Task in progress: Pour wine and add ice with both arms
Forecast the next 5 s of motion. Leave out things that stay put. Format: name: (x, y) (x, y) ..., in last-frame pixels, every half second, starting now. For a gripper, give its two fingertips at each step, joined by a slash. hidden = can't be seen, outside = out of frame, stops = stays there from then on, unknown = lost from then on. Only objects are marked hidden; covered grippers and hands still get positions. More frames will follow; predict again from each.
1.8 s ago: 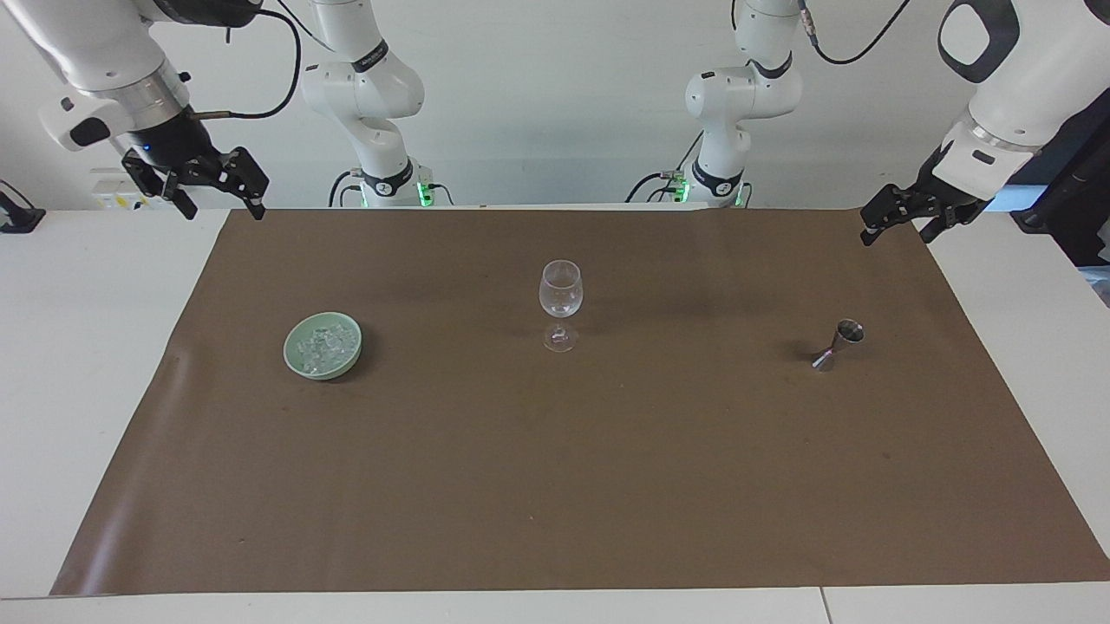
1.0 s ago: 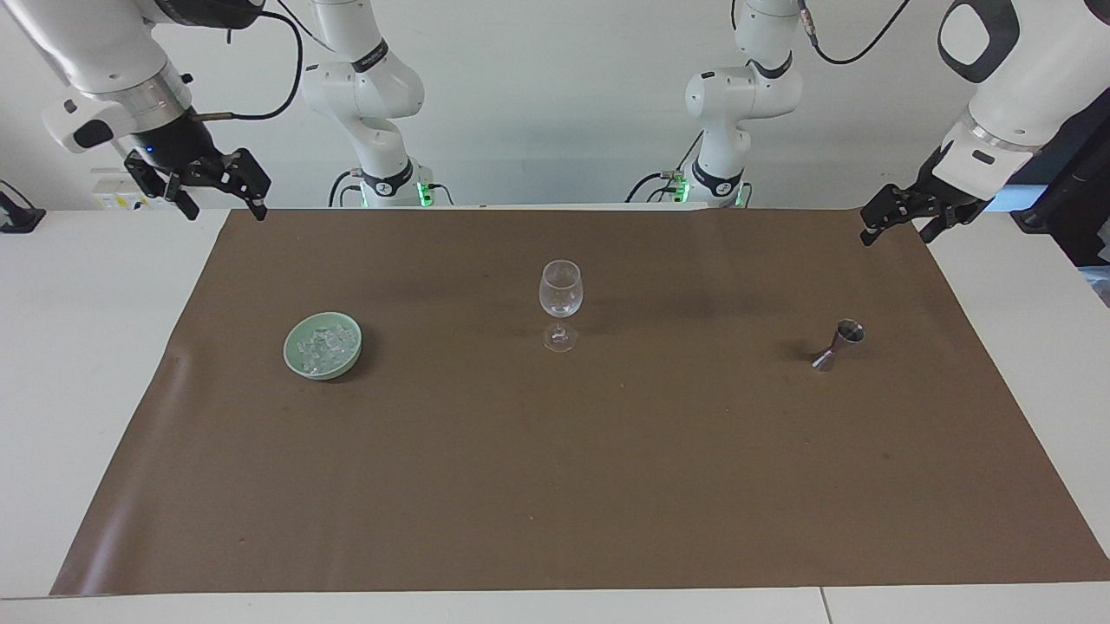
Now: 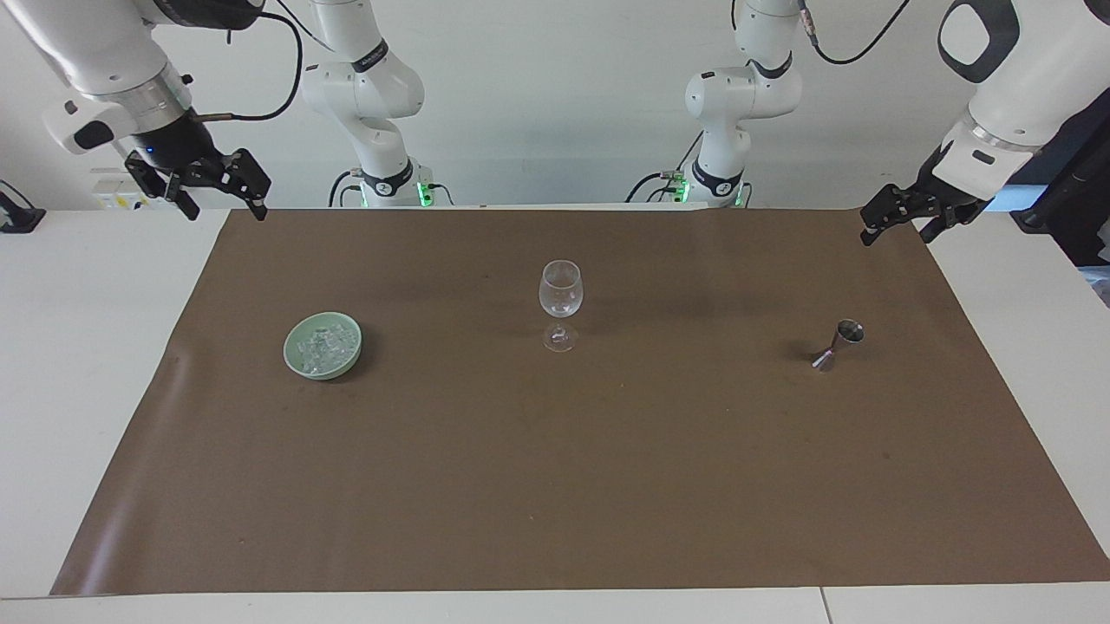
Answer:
robot's left gripper: (869, 240)/(924, 237) (869, 239)/(924, 237) (856, 245)/(909, 245) (851, 293)/(880, 274) (896, 337)/(891, 298) (926, 378)/(905, 335) (915, 385)/(891, 342) (885, 373)/(861, 333) (860, 368)/(833, 329) (845, 370)/(817, 333) (843, 367)/(816, 334)

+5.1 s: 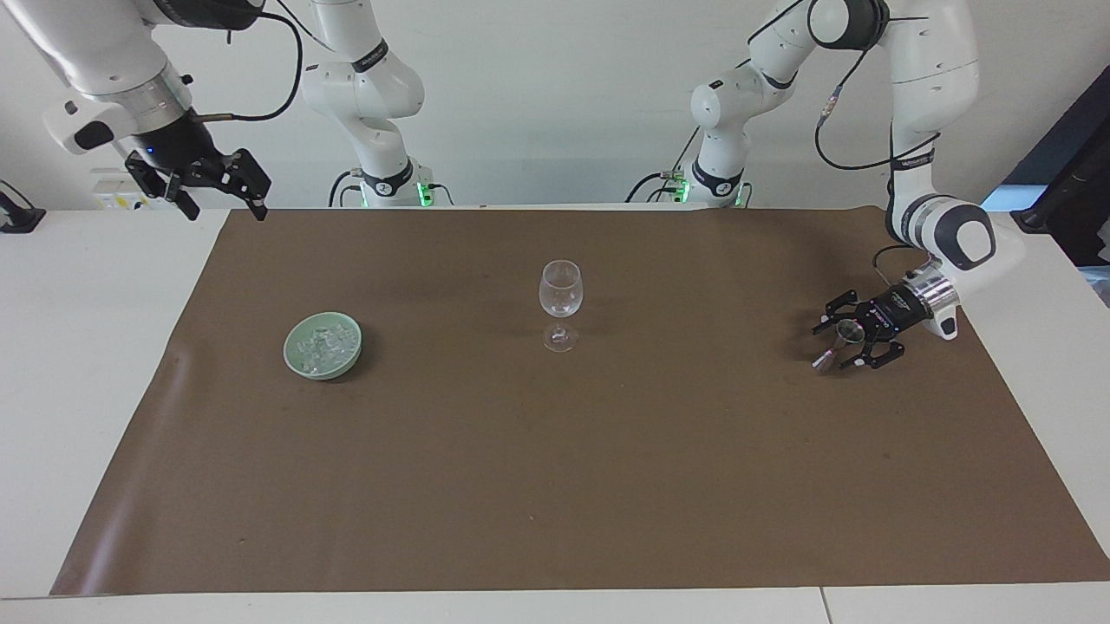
steel jigger: (838, 345) (839, 342) (836, 324) (818, 302) (758, 269) (686, 261) (631, 256) (613, 257) (607, 263) (607, 269) (607, 273)
robot's left gripper: (842, 367)/(816, 335) (833, 360)/(819, 343) (824, 349)/(818, 341) (822, 317)/(816, 308) (755, 284)/(750, 273) (684, 279)/(680, 268) (621, 273)/(618, 262) (613, 272)/(612, 262) (606, 280)/(605, 271) stops

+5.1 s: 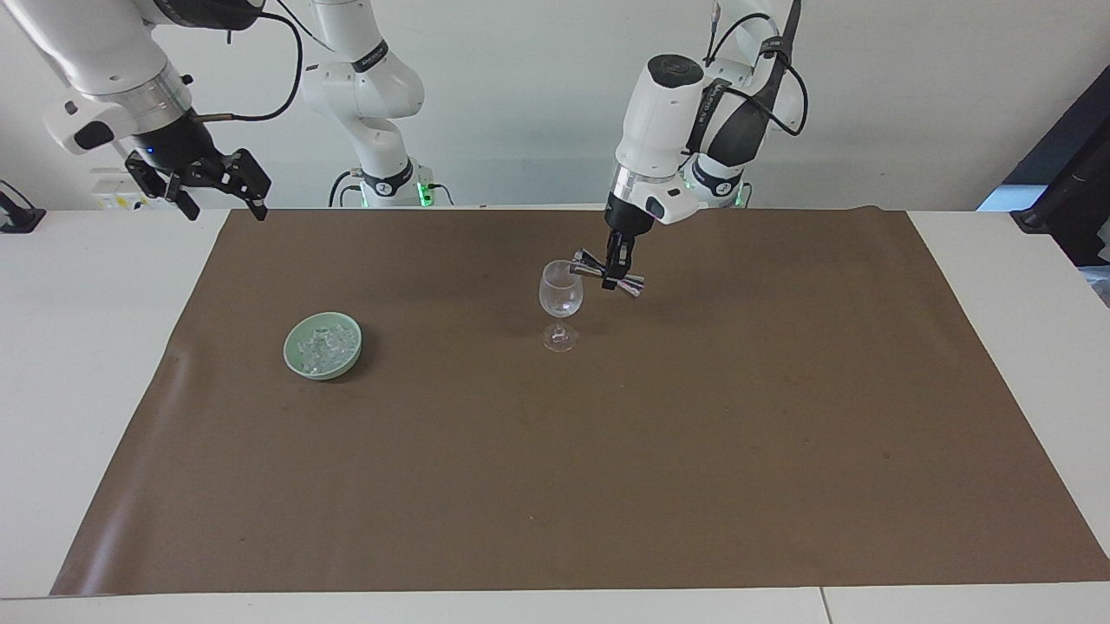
steel jigger: (607, 274) (605, 272) (606, 274) (598, 271) (597, 270) (600, 271) (619, 283) (687, 301) (778, 316) (822, 337) (832, 350)
robot's left gripper: (608, 287)/(608, 280) (607, 286)/(608, 279) (610, 289)/(612, 282) (601, 286)/(604, 280) (601, 286)/(605, 281) (601, 285)/(603, 279) (617, 297)/(615, 289) (689, 319)/(685, 310) (782, 332)/(776, 322) (824, 355)/(816, 346) (825, 369)/(817, 360)
robot's right gripper: (197, 215)/(260, 216) (197, 215)/(260, 216) (197, 215)/(260, 216) (207, 217)/(271, 216) (235, 242)/(299, 234) (252, 281)/(312, 263) (268, 314)/(322, 291) (287, 340)/(337, 317) (306, 349)/(346, 330) (312, 351)/(349, 333) (315, 351)/(347, 335)

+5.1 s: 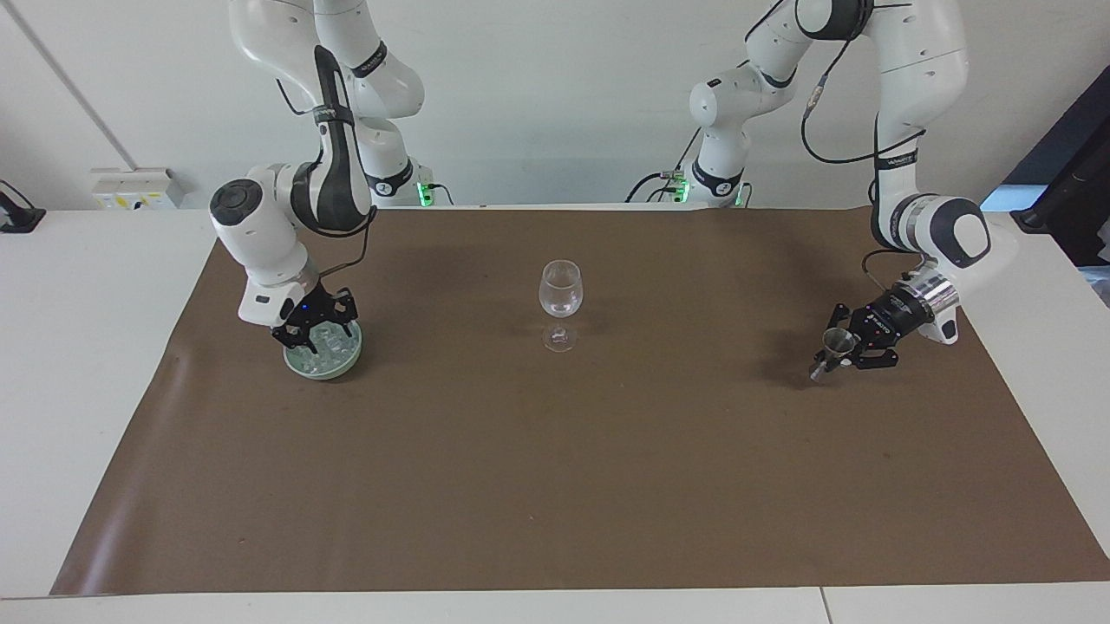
robot's left gripper: (829, 369)/(820, 360) (815, 356)/(807, 348) (818, 357)/(809, 350) (819, 359)/(809, 351) (839, 367)/(801, 336) (854, 354)/(823, 322) (885, 347)/(874, 315) (877, 329)/(897, 310) (831, 305)/(875, 294) (827, 285)/(878, 280) (834, 260)/(887, 255)

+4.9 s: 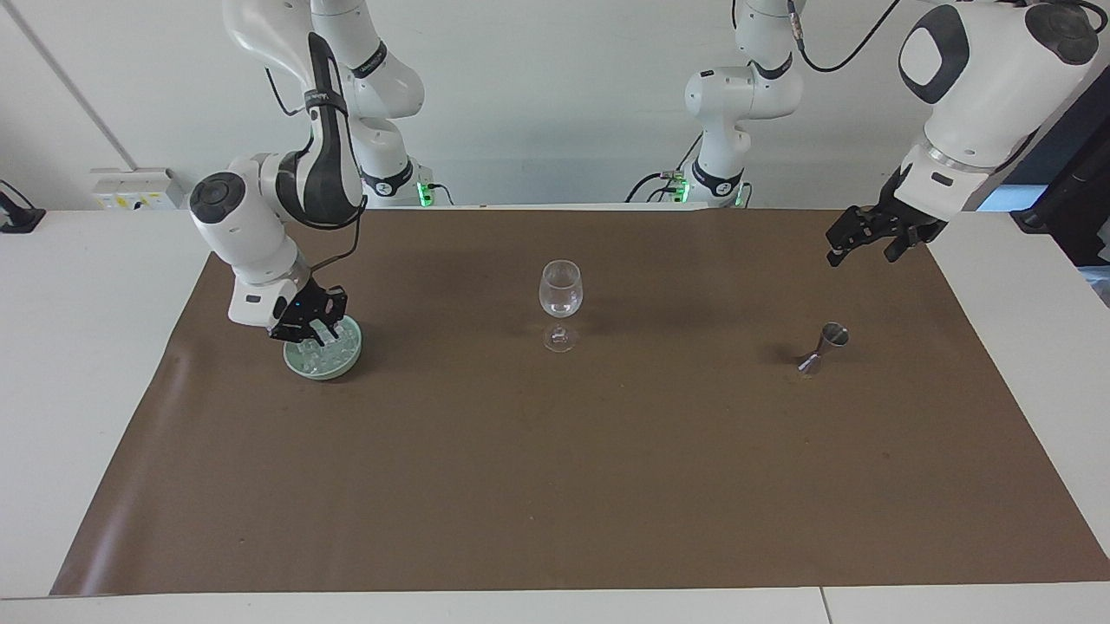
clear ice cube: (330, 340) (386, 294) (516, 248) (570, 255) (566, 282) (563, 303) stops
robot's right gripper: (323, 344)/(334, 337) (379, 299)/(392, 293) (510, 251)/(523, 248) (565, 260)/(577, 257) (560, 275)/(572, 272) (554, 277)/(575, 272) (540, 267)/(568, 262) (422, 265)/(482, 265) (262, 246)/(326, 247) (212, 212)/(277, 213) (207, 208)/(270, 209)

